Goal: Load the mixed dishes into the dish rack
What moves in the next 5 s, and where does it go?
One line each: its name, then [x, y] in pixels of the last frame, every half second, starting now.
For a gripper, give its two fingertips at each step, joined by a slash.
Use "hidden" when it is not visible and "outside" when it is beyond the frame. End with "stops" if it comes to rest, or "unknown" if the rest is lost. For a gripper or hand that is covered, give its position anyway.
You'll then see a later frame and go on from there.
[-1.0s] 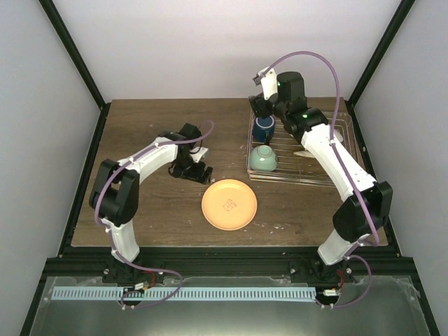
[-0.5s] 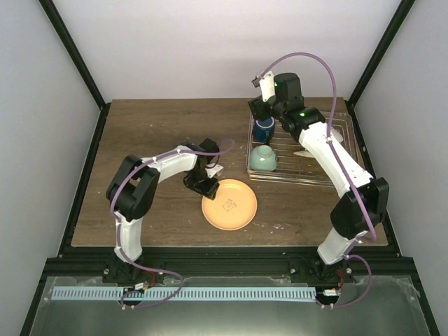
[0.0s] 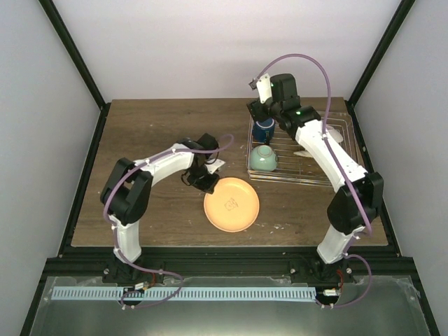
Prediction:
orange plate: [232, 204] [203, 159] [203, 138] [206, 133] [229, 117] [269, 126] [294, 163] [306, 166] [322, 163] [331, 158] [328, 164]
robot's left gripper: [210, 192]/[210, 192] [180, 157]/[181, 157] [177, 136]/[178, 136] [175, 132]/[181, 132] [158, 126]/[180, 124] [149, 128]/[171, 122] [151, 129]/[172, 123] [152, 131]/[173, 125] stops
robot's right gripper: [248, 105]/[266, 95] [233, 111]/[249, 101] [211, 135]/[221, 128] [215, 133]/[216, 132] [238, 116]/[240, 115] [288, 114]/[290, 111] [301, 151]/[302, 148] [316, 155]/[317, 152] [328, 155]/[329, 152] [335, 148]/[336, 145] [328, 159]/[328, 156]

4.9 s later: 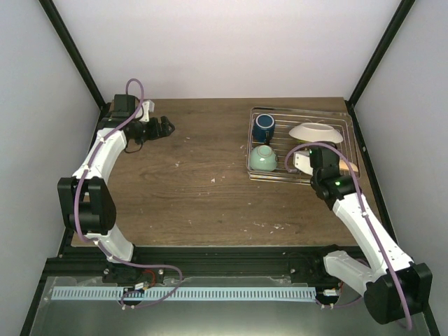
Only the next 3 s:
orange plate: [330, 164] [320, 166] [320, 170] stops
robot's left gripper: [154, 134]/[174, 128] [154, 134]/[174, 128] [153, 135]/[174, 129] [153, 137]/[173, 131] [149, 133]/[172, 128] [139, 126]/[164, 122] [134, 126]/[160, 121]
robot's right gripper: [329, 158]/[329, 156] [323, 167]/[327, 144] [299, 162]/[307, 135] [285, 163]/[295, 137] [243, 108]/[265, 91] [238, 94]/[261, 84] [235, 88]/[258, 79]

